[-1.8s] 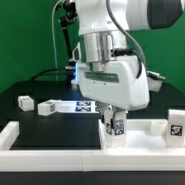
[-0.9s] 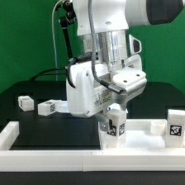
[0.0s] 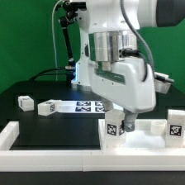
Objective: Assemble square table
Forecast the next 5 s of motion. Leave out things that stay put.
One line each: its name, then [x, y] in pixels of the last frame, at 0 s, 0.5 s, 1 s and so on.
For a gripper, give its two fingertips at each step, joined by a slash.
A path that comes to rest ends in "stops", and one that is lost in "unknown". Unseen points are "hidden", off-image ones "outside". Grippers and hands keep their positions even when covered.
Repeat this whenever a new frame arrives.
gripper: [113, 119]/[126, 129] [106, 123]/[129, 130] [114, 124]/[122, 128] [118, 124]/[117, 129] [119, 125]/[115, 129] [133, 112]/[127, 120] [141, 105]/[137, 114] [139, 104]/[138, 112] [130, 100]/[133, 108] [128, 103]/[131, 110] [130, 120]/[134, 129]

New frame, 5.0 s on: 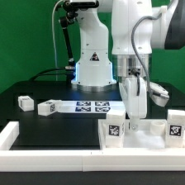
white square tabletop: [142, 140] [142, 140] [142, 140] [140, 139] [135, 136] [129, 134] [111, 130] [100, 127] [98, 124] [109, 127] [104, 126]
white tagged table leg: [115, 130] [115, 130] [115, 130] [115, 130] [116, 128] [116, 126] [119, 124] [127, 119] [129, 113] [145, 112] [139, 108]
white tagged table leg: [175, 130] [175, 130] [175, 130] [174, 128] [169, 124] [165, 120] [146, 112] [131, 104] [113, 101] [109, 101] [98, 102]
gripper: [130, 120]/[134, 129] [132, 122]/[136, 132] [133, 126]/[134, 128] [134, 126]/[134, 127] [133, 126]/[134, 127] [112, 122]/[114, 123] [90, 122]/[92, 122] [70, 123]/[72, 123] [62, 125]/[64, 125] [78, 131]/[80, 131] [85, 133]/[86, 132]

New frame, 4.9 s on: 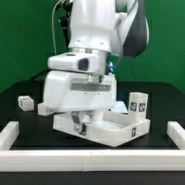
white square tabletop: [103, 125] [112, 127] [131, 130] [138, 132] [143, 137] [142, 139] stops
white tagged table leg: [138, 108] [143, 108] [155, 110] [158, 111] [158, 111] stops
white tagged table leg: [98, 102] [98, 104] [107, 107] [110, 109] [110, 111] stops
gripper: [79, 131]/[81, 131] [109, 135]/[109, 135] [121, 136]/[122, 136] [137, 141]/[137, 141] [148, 148]/[147, 148] [148, 148]/[144, 148] [150, 148]/[142, 148] [150, 148]/[142, 148] [133, 114]/[129, 117] [105, 88]/[114, 95] [159, 83]/[171, 91]

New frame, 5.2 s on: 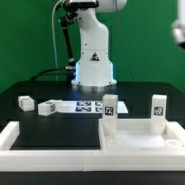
gripper: outside outside outside [137, 70]/[155, 79] [116, 72]/[133, 80] [47, 64]/[70, 71] [45, 65]/[69, 72] [9, 75]/[37, 76] [9, 78]/[39, 80] [16, 90]/[40, 89] [26, 95]/[48, 94]

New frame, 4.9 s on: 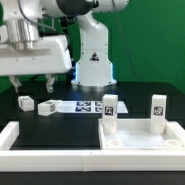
white tagged table leg: [49, 107] [49, 107] [49, 107] [49, 107] [49, 107] [51, 107] [51, 108] [53, 101] [59, 84] [62, 78] [69, 70]
gripper: [21, 92]/[44, 92] [32, 99]/[52, 97] [31, 101]/[50, 99] [33, 103]/[51, 101] [36, 105]/[54, 104] [41, 107]/[54, 106] [43, 107]/[51, 106] [44, 100]/[52, 100] [51, 85]/[61, 84] [53, 75]/[64, 73] [61, 65]/[73, 63]

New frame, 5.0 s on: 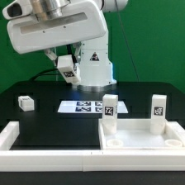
white tagged table leg: [69, 70] [101, 66] [116, 67] [133, 78] [159, 94] [166, 98] [171, 106] [174, 114] [176, 117] [178, 120] [178, 119]
gripper: [61, 65]/[73, 63] [85, 51]/[100, 51] [104, 54]/[120, 54] [148, 78]/[164, 77] [156, 85]/[171, 85] [156, 84]/[172, 84] [164, 94]/[179, 94] [166, 102]/[182, 103] [167, 107]/[183, 108] [172, 108]/outside [170, 105]/outside

